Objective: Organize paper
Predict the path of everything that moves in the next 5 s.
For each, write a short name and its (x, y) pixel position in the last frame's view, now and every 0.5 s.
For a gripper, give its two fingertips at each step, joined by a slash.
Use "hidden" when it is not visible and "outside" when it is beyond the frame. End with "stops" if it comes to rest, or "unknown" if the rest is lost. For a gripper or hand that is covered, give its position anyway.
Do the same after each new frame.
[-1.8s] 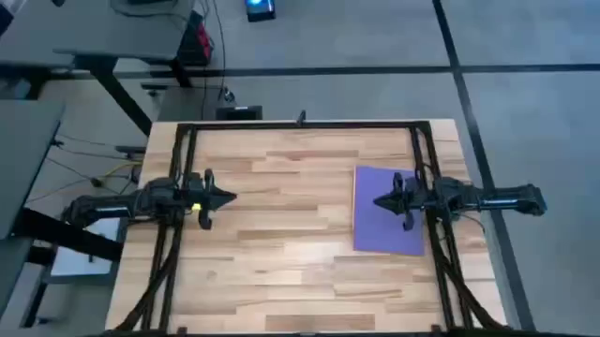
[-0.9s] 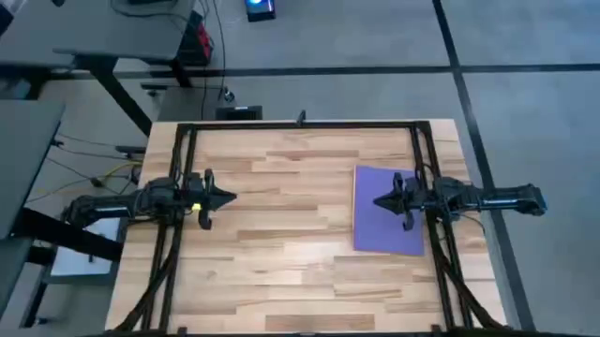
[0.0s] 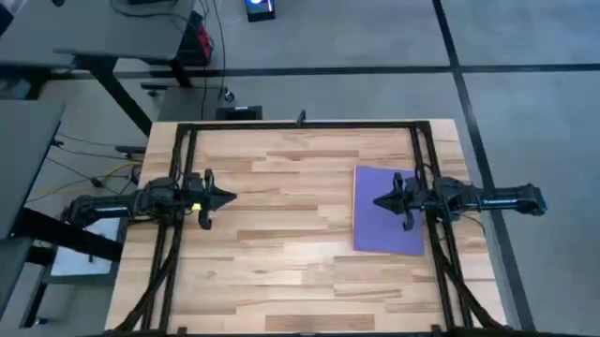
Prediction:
left gripper: (236, 197)/(236, 195) (236, 197)/(236, 195) (236, 197)/(236, 195) (236, 197)/(236, 195) (234, 189)/(234, 187) (234, 180)/(235, 178) (236, 173)/(238, 171) (238, 166)/(241, 163) (238, 165)/(242, 163) (237, 168)/(240, 166) (236, 169)/(239, 167)
right gripper: (373, 200)/(373, 202) (373, 200)/(373, 202) (373, 200)/(373, 202) (373, 200)/(373, 202) (374, 196)/(374, 198) (374, 191)/(374, 193) (374, 186)/(375, 188) (374, 181)/(376, 183) (365, 178)/(367, 180) (359, 177)/(360, 180) (353, 175)/(356, 178)

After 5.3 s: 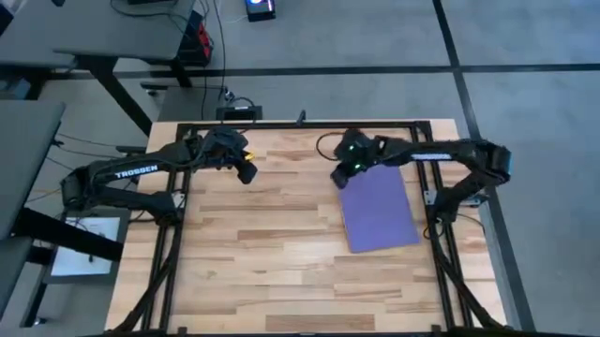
purple paper sheet: (375, 207) (375, 207) (369, 207) (366, 207) (366, 207) (366, 207) (365, 207) (357, 204) stops
left gripper: (236, 168)/(240, 167) (236, 168)/(240, 167) (239, 167)/(242, 165) (272, 167)/(277, 165) (307, 176)/(312, 173) (326, 186)/(330, 183) (323, 187)/(327, 184) (317, 184)/(321, 183) stops
right gripper: (351, 171)/(353, 174) (359, 177)/(361, 180) (351, 177)/(354, 179) (369, 164)/(371, 166) (380, 160)/(383, 162) (379, 163)/(382, 165) (378, 163)/(381, 164) (374, 161)/(378, 163) (371, 159)/(377, 163) (369, 157)/(378, 163) (367, 156)/(379, 165)

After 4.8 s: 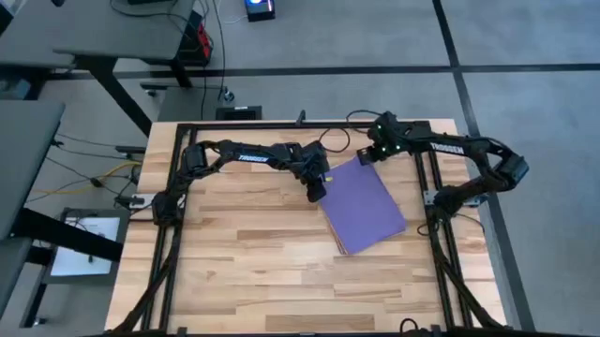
purple paper sheet: (358, 203) (358, 203) (358, 203) (358, 203) (358, 204) (356, 207) (348, 209) (327, 215) (262, 203) (240, 199) (237, 190)
left gripper: (317, 184)/(321, 183) (317, 184)/(321, 183) (317, 184)/(321, 183) (317, 184)/(321, 183) (317, 184)/(321, 183) (316, 185)/(320, 183) (312, 187)/(316, 185) (302, 191)/(306, 189) (288, 179)/(291, 177) (248, 190)/(250, 188) (236, 190)/(239, 187)
right gripper: (367, 155)/(379, 164) (367, 157)/(378, 166) (366, 159)/(378, 168) (367, 162)/(373, 168) (369, 166)/(372, 168) (371, 172)/(374, 174) (369, 172)/(372, 173) (371, 169)/(373, 171) (374, 163)/(377, 165) stops

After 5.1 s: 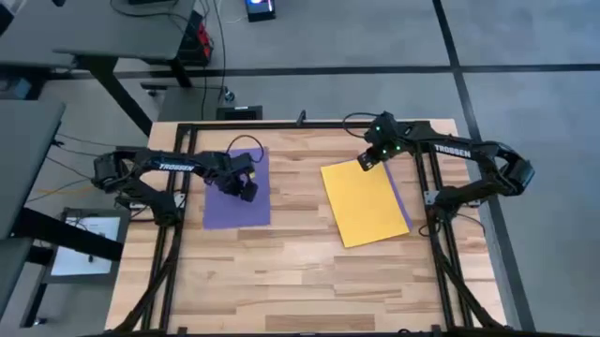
purple paper sheet: (237, 188) (226, 174) (223, 169) stops
yellow paper sheet: (365, 200) (365, 200) (365, 200) (365, 200) (365, 200) (364, 201) (331, 206) (268, 213) (267, 228) (265, 252) (259, 255)
left gripper: (235, 189)/(238, 186) (225, 176)/(228, 173) (223, 171)/(226, 168) (262, 176)/(265, 174) (300, 181)/(304, 179) (330, 187)/(334, 184) (306, 191)/(309, 190) (296, 182)/(300, 180) (282, 219)/(286, 218) (279, 247)/(283, 246) (269, 253)/(272, 252)
right gripper: (375, 161)/(378, 163) (375, 162)/(378, 164) (375, 162)/(378, 164) (378, 164)/(381, 166) (382, 167)/(385, 169) stops

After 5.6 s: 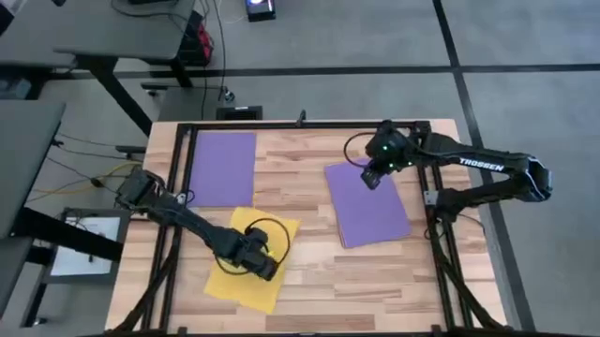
yellow paper sheet: (253, 259) (217, 269) (211, 264) stops
purple paper sheet: (367, 200) (367, 200) (367, 200) (367, 200) (367, 200) (367, 200) (361, 201) (350, 202) (329, 197) stops
left gripper: (257, 261)/(260, 259) (226, 275)/(229, 272) (225, 272)/(228, 269) (278, 219)/(281, 217) (304, 207)/(308, 205) (328, 198)/(332, 196) (334, 195)/(338, 193) (324, 198)/(328, 196) (316, 184)/(319, 182) (313, 191)/(317, 189) (310, 195)/(313, 193)
right gripper: (381, 171)/(383, 173) (381, 171)/(383, 173) (381, 175)/(384, 177) (386, 179)/(389, 181) (386, 175)/(388, 177) (385, 171)/(388, 173) (385, 169)/(387, 171) (385, 169)/(388, 171) (385, 166)/(388, 168) (385, 175)/(387, 178) (375, 183)/(377, 186)

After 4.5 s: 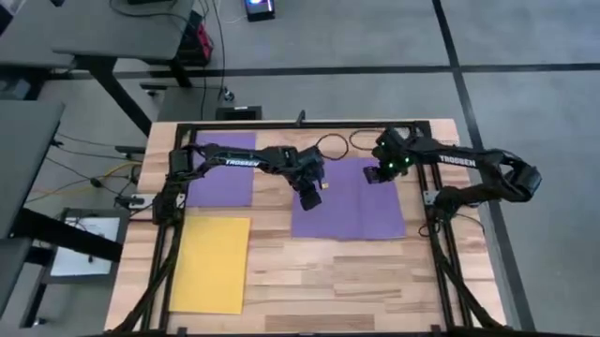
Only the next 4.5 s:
purple paper sheet: (327, 198) (327, 198) (324, 198) (319, 198) (313, 198) stops
left gripper: (313, 192)/(317, 190) (310, 195)/(313, 193) (310, 196)/(314, 194) (309, 197)/(313, 195) (309, 197)/(313, 195) (309, 197)/(313, 195) (309, 197)/(313, 195) (309, 197)/(313, 195) (311, 198)/(315, 197) (309, 208)/(313, 206)
right gripper: (385, 176)/(387, 179) (374, 184)/(376, 187) (366, 189)/(368, 192) (361, 190)/(363, 193) (355, 198)/(357, 201) (357, 220)/(359, 223) (352, 231)/(353, 234) (354, 233)/(356, 235) (354, 233)/(356, 236) (352, 228)/(354, 231)

